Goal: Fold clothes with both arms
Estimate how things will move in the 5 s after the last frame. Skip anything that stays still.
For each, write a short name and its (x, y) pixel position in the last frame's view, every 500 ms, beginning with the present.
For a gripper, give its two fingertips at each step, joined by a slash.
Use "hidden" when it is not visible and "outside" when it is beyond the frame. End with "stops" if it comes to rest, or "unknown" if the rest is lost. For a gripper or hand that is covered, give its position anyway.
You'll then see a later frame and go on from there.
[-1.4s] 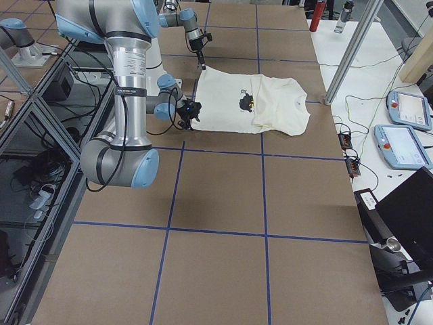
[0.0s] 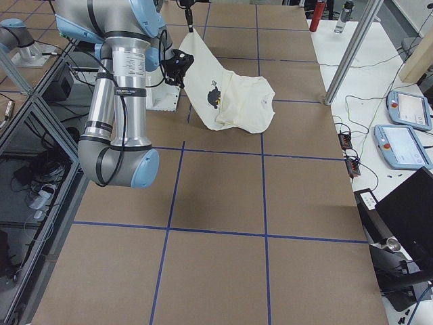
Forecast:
cream long-sleeve shirt: (227, 93) (233, 96) (239, 98) (243, 99) stops
robot's left gripper: (192, 34)/(192, 34) (216, 34)/(216, 34) (246, 41)/(246, 41) (261, 58)/(261, 58) (265, 69)/(265, 69) (263, 67)/(263, 70) (246, 55)/(244, 61) (230, 63)/(229, 67) (224, 69)/(224, 73) (223, 72)/(223, 74) (223, 73)/(223, 73)
robot's right gripper: (183, 88)/(182, 89) (205, 87)/(205, 88) (243, 97)/(242, 97) (261, 114)/(261, 114) (264, 129)/(263, 129) (265, 124)/(263, 127) (266, 112)/(263, 123) stops

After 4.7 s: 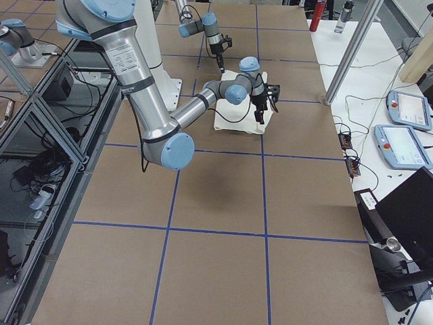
cream long-sleeve shirt: (243, 102) (243, 101) (245, 97) (250, 90) (257, 89) (263, 88) (269, 87) stops
robot's left gripper: (223, 72)/(223, 74) (224, 73)/(224, 73) (235, 66)/(235, 66) (258, 60)/(258, 60) (282, 65)/(282, 65) (293, 65)/(293, 65) (290, 57)/(290, 63) (286, 53)/(286, 60) stops
robot's right gripper: (266, 111)/(263, 124) (266, 111)/(262, 124) (265, 111)/(262, 124) (265, 109)/(262, 122) (265, 107)/(262, 120) (262, 103)/(259, 116) (260, 98)/(255, 110) (261, 98)/(257, 106) (256, 103)/(253, 109) (253, 104)/(250, 110) (251, 104)/(251, 105)

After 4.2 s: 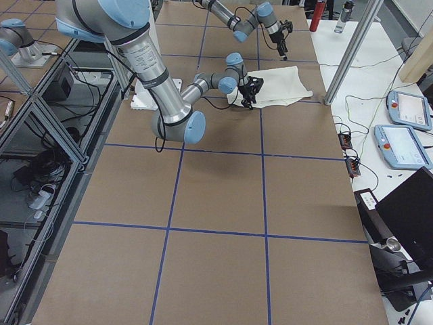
cream long-sleeve shirt: (269, 87) (269, 87) (269, 87) (262, 94) (257, 98) (253, 101) (250, 104) stops
robot's left gripper: (286, 53)/(285, 60) (285, 53)/(284, 60) (283, 52)/(282, 59) (281, 53)/(280, 60) (276, 57)/(274, 63) (261, 62)/(260, 67) (257, 63)/(255, 68) stops
robot's right gripper: (254, 104)/(251, 110) (252, 105)/(250, 109) (251, 104)/(251, 104) (243, 108)/(243, 108) (230, 117)/(229, 118) (226, 106)/(223, 116) (215, 106)/(216, 117) (208, 111)/(213, 119) (205, 111)/(209, 116) (209, 113)/(209, 113) (213, 111)/(213, 111)

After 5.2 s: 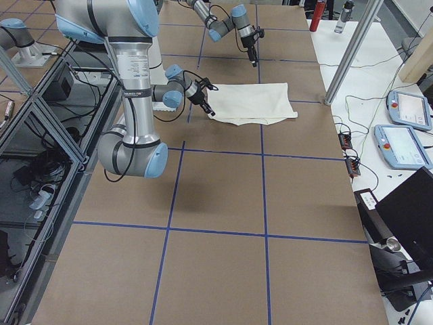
robot's left gripper: (256, 63)/(255, 68) (256, 64)/(255, 68) (256, 64)/(254, 68) (248, 68)/(248, 71) (223, 78)/(225, 80) (210, 86)/(213, 87) (204, 89)/(207, 90) stops
robot's right gripper: (214, 115)/(214, 115) (209, 125)/(209, 125) (208, 120)/(207, 127) (214, 100)/(213, 115) (224, 98)/(220, 115) (228, 101)/(224, 117) stops

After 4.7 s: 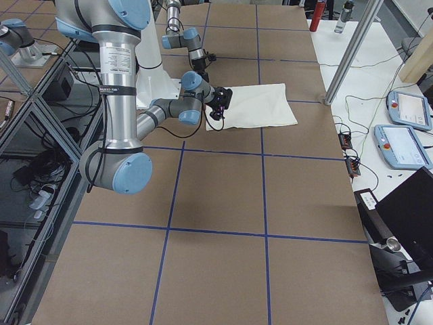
robot's right gripper: (229, 101)/(224, 118) (229, 101)/(224, 118) (229, 102)/(224, 118) (229, 103)/(223, 118) (227, 103)/(219, 114) (219, 101)/(210, 110) (214, 107)/(205, 115) (214, 111)/(205, 118) (214, 110)/(205, 117) (212, 113)/(210, 114) (213, 109)/(213, 109)

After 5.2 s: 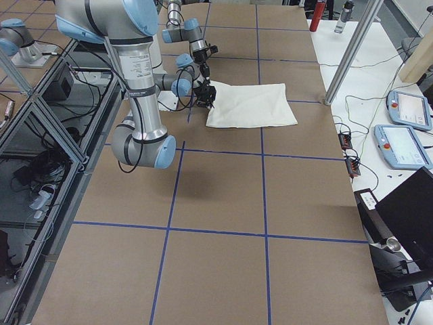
cream long-sleeve shirt: (248, 106) (240, 103) (232, 100) (233, 101) (238, 102) (242, 103) stops
robot's left gripper: (208, 76)/(208, 76) (203, 60)/(203, 60) (203, 60)/(204, 60) (221, 65)/(221, 65) (234, 72)/(234, 72) (246, 79)/(246, 79) (249, 82)/(249, 82) (250, 82)/(250, 82) (252, 76)/(253, 80) (256, 66)/(256, 72) (256, 66)/(256, 72)
robot's right gripper: (214, 99)/(213, 100) (204, 82)/(203, 82) (206, 85)/(206, 85) (229, 91)/(228, 91) (243, 99)/(242, 99) (250, 106)/(250, 106) (252, 109)/(252, 109) (253, 110)/(252, 110) (255, 102)/(251, 109) (249, 94)/(246, 107) (241, 93)/(240, 106)

